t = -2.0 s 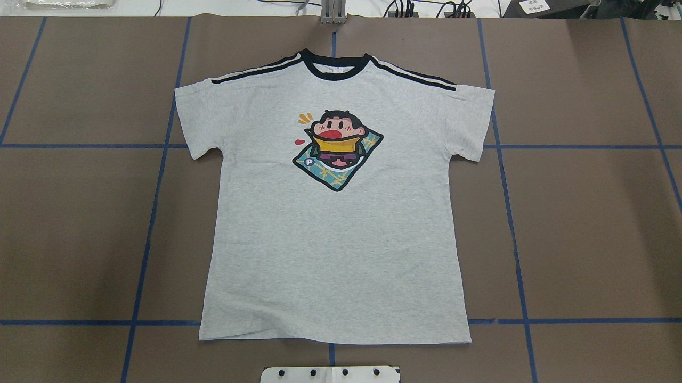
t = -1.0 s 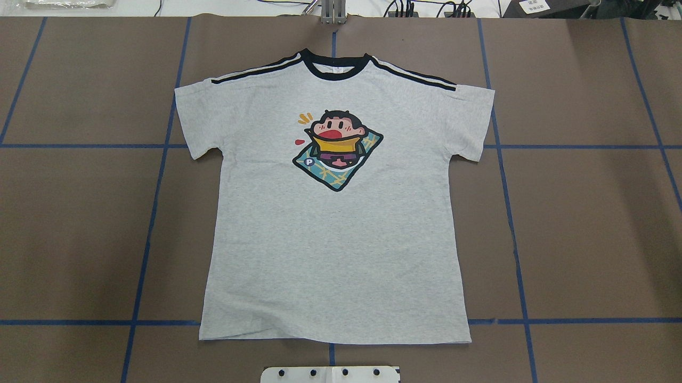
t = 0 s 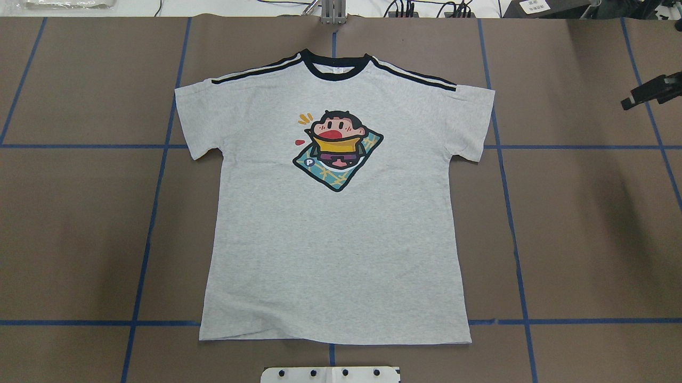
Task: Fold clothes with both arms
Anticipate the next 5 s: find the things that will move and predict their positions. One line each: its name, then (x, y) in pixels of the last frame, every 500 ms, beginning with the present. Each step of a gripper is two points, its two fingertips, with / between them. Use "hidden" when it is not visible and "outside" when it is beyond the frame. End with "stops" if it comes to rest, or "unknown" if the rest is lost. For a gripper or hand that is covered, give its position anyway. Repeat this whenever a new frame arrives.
robot's right gripper: (626, 106)/(659, 100) (533, 92)/(566, 86) (485, 95)/(515, 92) (480, 96)/(507, 93) (480, 93)/(500, 91) (478, 92)/(497, 90) (478, 93)/(494, 91) (478, 92)/(490, 91) stops

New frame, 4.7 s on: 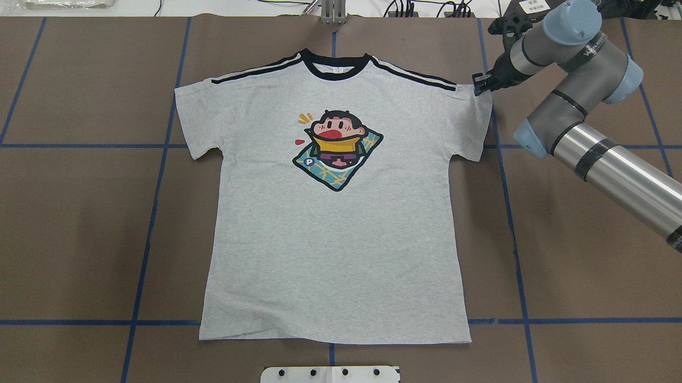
robot's left gripper: outside outside outside outside outside outside outside outside outside (17, 83)/(55, 82) (111, 88)/(146, 84)
robot's right gripper: (475, 93)/(484, 92) (479, 97)/(487, 95) (481, 94)/(481, 93) (456, 82)/(457, 82) (400, 98)/(400, 98) (385, 99)/(386, 99) (380, 93)/(380, 93) (369, 92)/(389, 94) (373, 85)/(409, 86) (418, 70)/(457, 71) (464, 69)/(503, 68)

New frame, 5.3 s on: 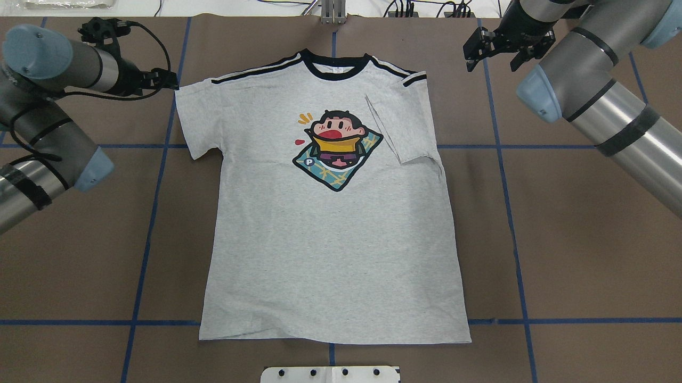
robot's left gripper: (142, 92)/(176, 87) (154, 86)/(186, 83) (163, 89)/(191, 89) (167, 91)/(191, 91) (172, 90)/(191, 90) (178, 90)/(186, 90) (180, 89)/(185, 89) (185, 87)/(185, 87) (199, 84)/(200, 84) (245, 96)/(246, 96) (263, 85)/(264, 85)

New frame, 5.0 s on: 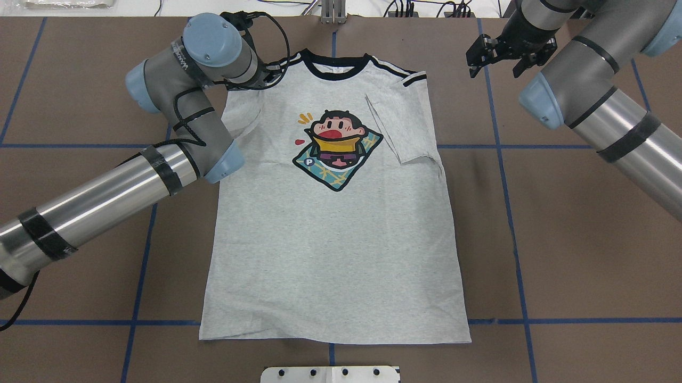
robot's left gripper: (263, 86)/(264, 85) (265, 75)/(266, 75) (273, 70)/(273, 70) (276, 75)/(277, 75) (270, 82)/(294, 72) (247, 111)/(281, 99) (247, 156)/(282, 147) (246, 172)/(281, 164) (239, 163)/(274, 156) (231, 153)/(264, 146) (225, 143)/(259, 137)
robot's right gripper: (472, 75)/(512, 75) (472, 78)/(512, 77) (475, 84)/(514, 83) (474, 88)/(513, 87) stops

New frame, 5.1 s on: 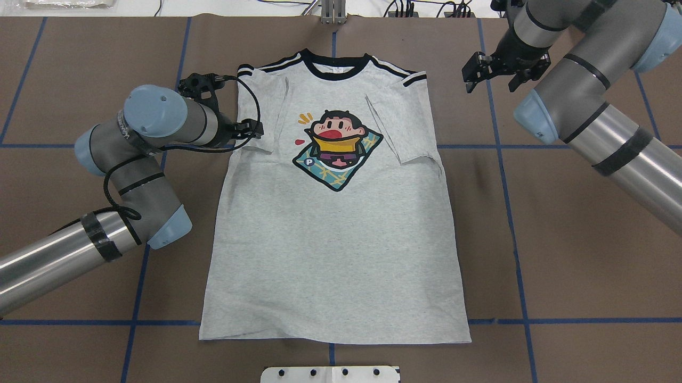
robot's left gripper: (225, 141)/(259, 135) (239, 142)/(273, 135) (249, 157)/(283, 150) (245, 160)/(279, 154) (237, 151)/(271, 144) (231, 147)/(264, 141) (226, 144)/(260, 138) (216, 143)/(252, 136) (197, 157)/(235, 149) (178, 196)/(217, 186) (181, 220)/(220, 208)
robot's right gripper: (469, 90)/(508, 89) (469, 90)/(508, 89) (469, 90)/(509, 89) (470, 90)/(509, 89) (470, 90)/(509, 89) (471, 92)/(510, 90) (471, 92)/(510, 91) (476, 98)/(515, 97) (474, 133)/(514, 134) (471, 190)/(513, 191) (439, 265)/(479, 268)

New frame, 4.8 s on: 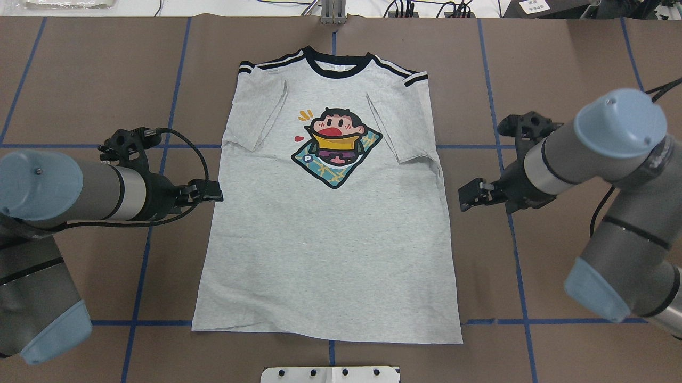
robot's left gripper: (183, 217)/(221, 206) (181, 220)/(220, 209) (183, 220)/(222, 209) (184, 221)/(223, 210) (183, 221)/(222, 210) (183, 221)/(222, 210) (183, 221)/(223, 211) (184, 221)/(224, 210) (183, 224)/(222, 213) (177, 274)/(216, 258) (166, 303)/(206, 286)
robot's right gripper: (446, 240)/(487, 244) (429, 302)/(469, 306) (430, 327)/(470, 334) (438, 332)/(474, 340) (438, 334)/(465, 340) (438, 335)/(462, 340) (440, 337)/(459, 341) (444, 341)/(456, 343) (445, 341)/(446, 341) (437, 334)/(439, 334) (430, 329)/(431, 329)

